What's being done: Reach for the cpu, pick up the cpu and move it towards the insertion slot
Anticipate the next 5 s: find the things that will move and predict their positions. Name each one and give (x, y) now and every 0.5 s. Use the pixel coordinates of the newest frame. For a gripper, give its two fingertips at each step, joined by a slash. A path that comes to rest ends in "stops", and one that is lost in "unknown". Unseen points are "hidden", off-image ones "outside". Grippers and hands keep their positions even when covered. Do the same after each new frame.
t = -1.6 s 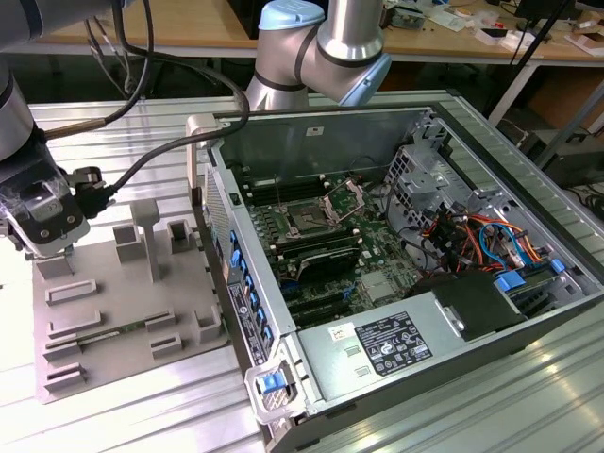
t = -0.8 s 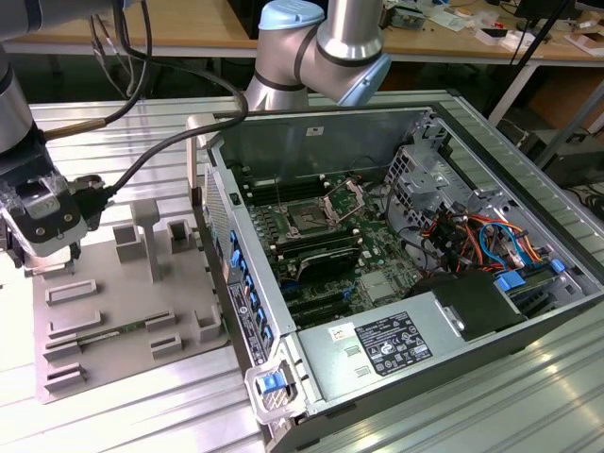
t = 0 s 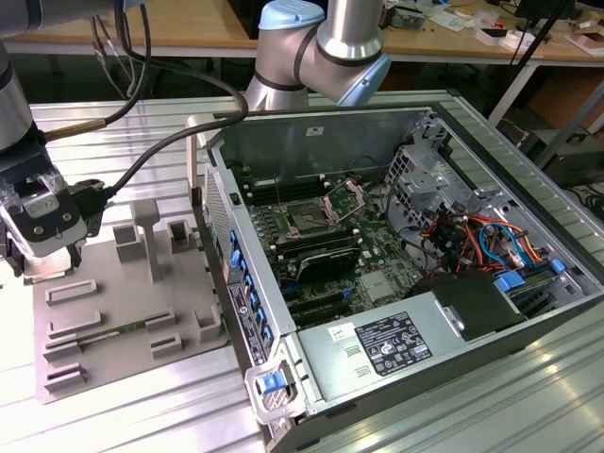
silver square CPU: (47, 262) (46, 261) (45, 260) (44, 259) (44, 258) (43, 257) (42, 256) (41, 254) (40, 253) stops
gripper: (73, 255)/(25, 265) (73, 255)/(25, 265) (72, 253)/(23, 263) (71, 251)/(22, 261) (70, 250)/(21, 260) (70, 249)/(20, 258) (69, 248)/(20, 257) (69, 246)/(19, 256) (68, 245)/(18, 255) stops

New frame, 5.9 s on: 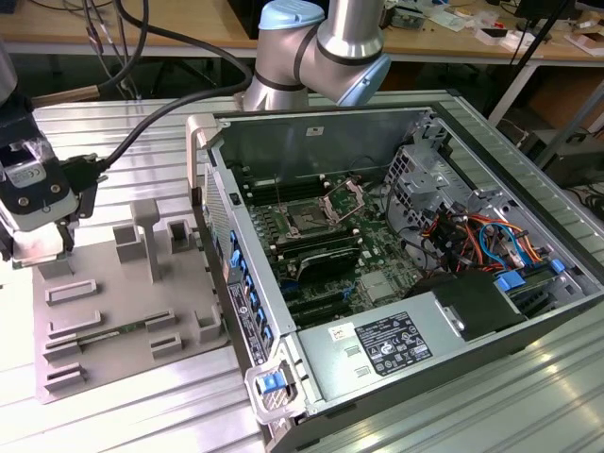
silver square CPU: (38, 246) (37, 245) (36, 245) (36, 243) (35, 242) (35, 241) (34, 240) (33, 238) (31, 235) stops
gripper: (66, 239)/(14, 249) (65, 238)/(14, 248) (65, 238)/(13, 247) (65, 237)/(13, 247) (64, 235)/(12, 245) (64, 235)/(11, 244) (64, 234)/(11, 244) (63, 233)/(11, 243) (61, 229)/(8, 238) stops

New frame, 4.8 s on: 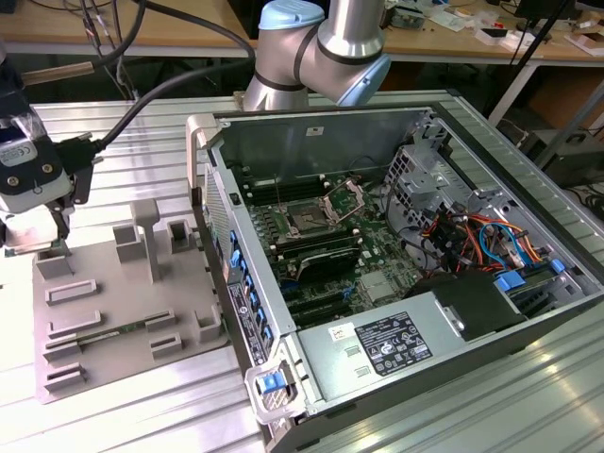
silver square CPU: (30, 233) (30, 233) (30, 232) (29, 230) (29, 229) (28, 228) (28, 227) (27, 226) (27, 224) stops
gripper: (61, 227)/(7, 236) (61, 226)/(7, 235) (60, 225)/(6, 234) (60, 223)/(6, 233) (59, 222)/(5, 232) (59, 222)/(5, 231) (59, 221)/(4, 230) (59, 220)/(4, 230) (58, 217)/(3, 227) stops

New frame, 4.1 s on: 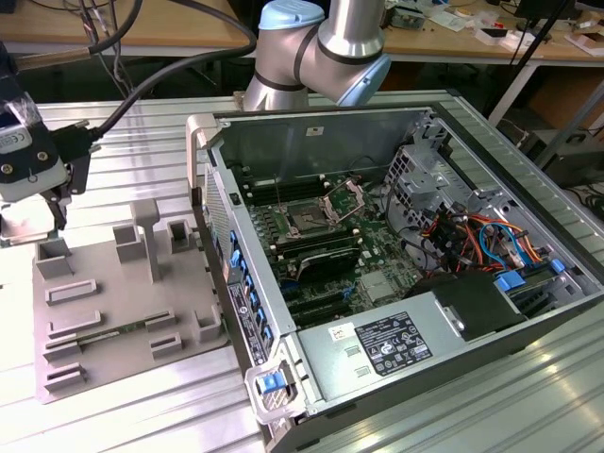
silver square CPU: (26, 224) (26, 222) (25, 221) (25, 219) (25, 218) (24, 216) (23, 214) (22, 212) (21, 210) stops
gripper: (58, 217)/(3, 226) (58, 217)/(3, 226) (57, 216)/(2, 225) (57, 214)/(2, 223) (56, 213)/(1, 222) (56, 211)/(0, 220) (55, 209)/outside (54, 207)/outside (53, 205)/outside stops

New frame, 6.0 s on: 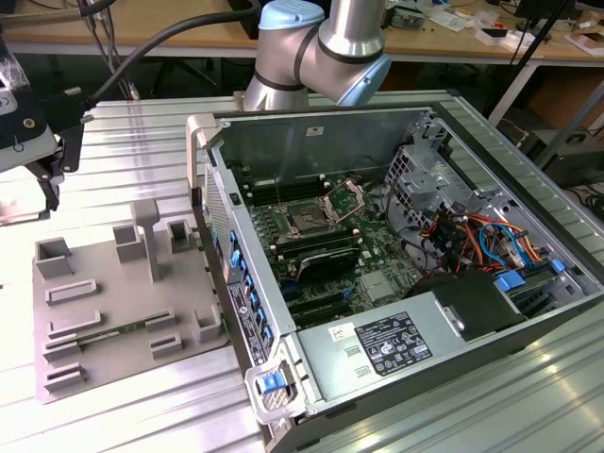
silver square CPU: (17, 202) (16, 199) (15, 197) (14, 194) (13, 192) (11, 188) (9, 185) stops
gripper: (50, 198)/outside (49, 195)/outside (48, 193)/outside (47, 190)/outside (46, 188)/outside (45, 186)/outside (44, 181)/outside stops

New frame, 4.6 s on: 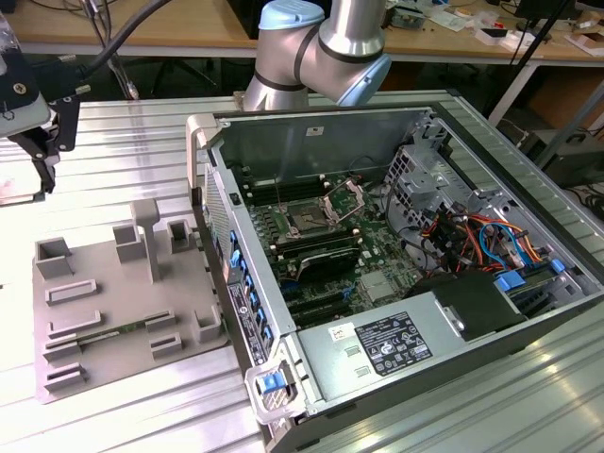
silver square CPU: (11, 183) (13, 183) (17, 183) (21, 183) (23, 183) (25, 183) (28, 183) (32, 183) (36, 183) (40, 183) (44, 183)
gripper: (46, 180)/outside (48, 179)/outside (51, 179)/outside (55, 179)/outside (57, 178)/outside (59, 178)/outside (62, 178)/(3, 186) (65, 178)/(6, 186) (68, 177)/(9, 185) (70, 180)/(12, 187) (75, 179)/(16, 187)

